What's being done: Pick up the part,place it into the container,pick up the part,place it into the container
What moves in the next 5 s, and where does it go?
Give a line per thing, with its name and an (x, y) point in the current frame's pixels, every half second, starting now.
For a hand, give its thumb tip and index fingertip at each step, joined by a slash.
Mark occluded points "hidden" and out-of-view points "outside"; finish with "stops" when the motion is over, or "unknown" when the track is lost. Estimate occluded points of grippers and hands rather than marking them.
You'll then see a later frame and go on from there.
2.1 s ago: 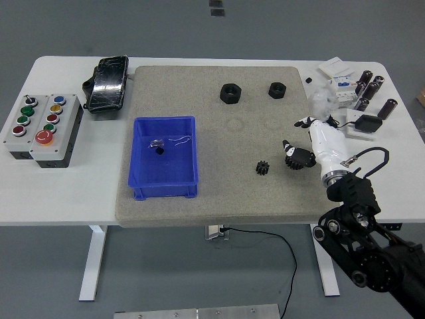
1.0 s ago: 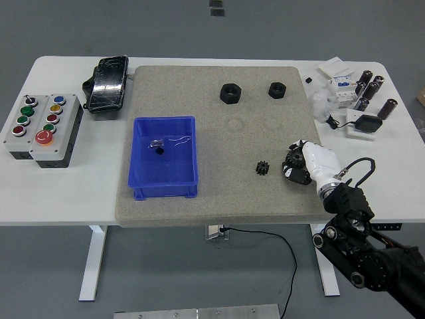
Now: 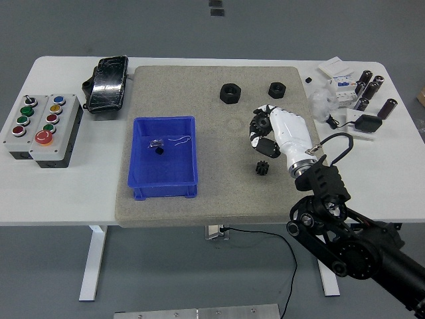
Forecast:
large black gear: (262, 124) (196, 151) (174, 158) (174, 172) (189, 175) stops
white and black robot hand: (252, 131)/(254, 112) (190, 160)/(188, 137) (169, 168)/(163, 145) (172, 170)/(167, 144) (209, 150)/(215, 124) (239, 164)/(248, 140) (245, 172)/(253, 150) (256, 172)/(253, 159) (260, 169)/(254, 158) (267, 159)/(267, 142) (264, 166)/(274, 139)

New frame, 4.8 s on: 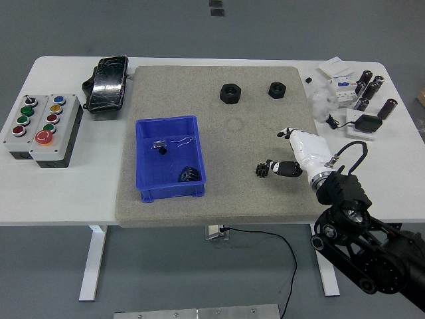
small black gear: (262, 171) (262, 171) (262, 171) (262, 169) (260, 170) (254, 160) (217, 141) (174, 150) (160, 170) (151, 167) (151, 167)
white and black robot hand: (268, 161)/(278, 135) (258, 173)/(268, 146) (257, 183)/(264, 163) (262, 175)/(262, 162) (259, 176)/(259, 163) (253, 166)/(253, 153) (217, 148)/(217, 133) (176, 157)/(175, 136) (173, 160)/(179, 128) (217, 119)/(230, 92) (309, 102)/(323, 87)

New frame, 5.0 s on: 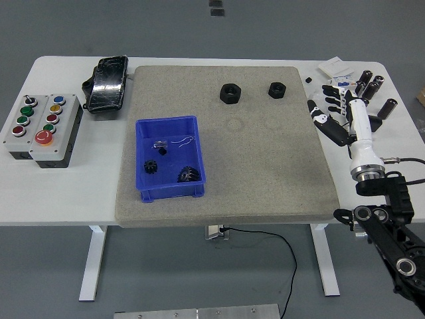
white and black robot hand: (309, 102)/(323, 87) (351, 92)/(357, 82) (362, 102)/(368, 80) (373, 99)/(381, 78) (374, 94)/(377, 78) (374, 100)/(379, 84) (372, 103)/(376, 86) (372, 105)/(374, 85) (367, 92)/(369, 73) (365, 90)/(367, 68) (372, 98)/(376, 82)

